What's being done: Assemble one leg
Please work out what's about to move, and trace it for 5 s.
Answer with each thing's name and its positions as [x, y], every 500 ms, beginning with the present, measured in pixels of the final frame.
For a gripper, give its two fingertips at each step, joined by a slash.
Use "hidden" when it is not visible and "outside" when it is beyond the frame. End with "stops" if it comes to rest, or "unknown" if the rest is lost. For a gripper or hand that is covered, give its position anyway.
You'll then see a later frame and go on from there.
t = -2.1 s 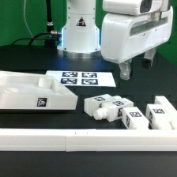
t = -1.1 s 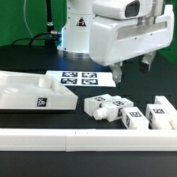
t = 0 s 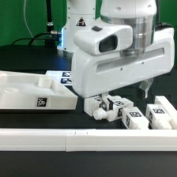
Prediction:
white table leg: [135, 119] [135, 119] [135, 119] [134, 120] [136, 102] [144, 81] [152, 72] [144, 67] [144, 67] [137, 76] [135, 80]
gripper: [111, 108]/[138, 98] [115, 120]/[142, 110] [117, 123]/[143, 113] [123, 121]/[137, 115] [125, 118]/[136, 113] [144, 68]/[156, 66] [146, 68]/[158, 66] [139, 63]/[150, 62] [139, 63]/[150, 62] [132, 75]/[142, 74] [131, 78]/[140, 77]

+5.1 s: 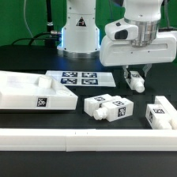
gripper: [131, 78]/[140, 77] [123, 77]/[146, 75] [107, 70]/[132, 67] [100, 66]/[126, 64] [94, 67]/[122, 67] [91, 64]/[120, 67] [80, 81]/[111, 82] [81, 83]/[112, 83] [101, 81]/[130, 86] [99, 86]/[129, 91] [99, 89]/[125, 97]

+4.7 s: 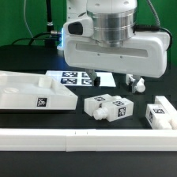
gripper: [99, 86]/[128, 91] [100, 94]/[126, 102] [100, 96]/[126, 104] [102, 96]/[129, 103] [107, 99]/[135, 106] [108, 99]/[136, 106] [103, 99]/[131, 104] [108, 95]/[137, 100] [117, 94]/[144, 101] [125, 100]/[151, 107] [129, 101]/[144, 105]

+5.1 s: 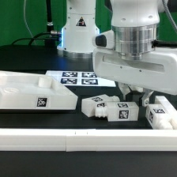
white table leg: [118, 111] [116, 113] [115, 113] [115, 113] [115, 113] [115, 113] [114, 113] [114, 86] [119, 81] [115, 74] [115, 74]
gripper: [132, 102]/[140, 104] [136, 103]/[136, 103] [133, 100]/[137, 102] [125, 96]/[144, 106] [120, 103]/[135, 115] [126, 104]/[138, 113] [128, 106]/[135, 111] [131, 75]/[136, 80] [134, 73]/[138, 78] [132, 70]/[130, 76] [132, 70]/[130, 76]

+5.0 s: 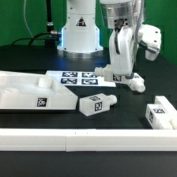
white table leg: [115, 74] [107, 78] [107, 81] [107, 82] [107, 82] [107, 82] [107, 82] [107, 82] [107, 82] hidden hidden
gripper: [132, 70]/[130, 76] [120, 76]/[117, 82] [120, 78]/[117, 84] [121, 75]/[115, 88] [123, 63]/[123, 77] [126, 61]/[128, 76] [116, 65]/[128, 79] [116, 67]/[129, 81] [106, 83]/[122, 99] [97, 94]/[112, 110] [96, 96]/[107, 108]

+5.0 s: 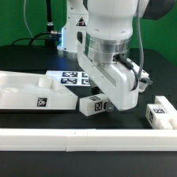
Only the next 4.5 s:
white table leg: [97, 104] [97, 101] [117, 81] [121, 75] [111, 59] [100, 59] [89, 60] [82, 58] [79, 59] [80, 65]
gripper: [96, 96]/[107, 108] [104, 93]/[111, 100] [120, 76]/[129, 81] [135, 66]/[146, 70] [112, 55]/[123, 58] [107, 54]/[118, 56] [85, 57]/[96, 57] [79, 58]/[90, 58] [76, 56]/[87, 56] [76, 63]/[87, 63]

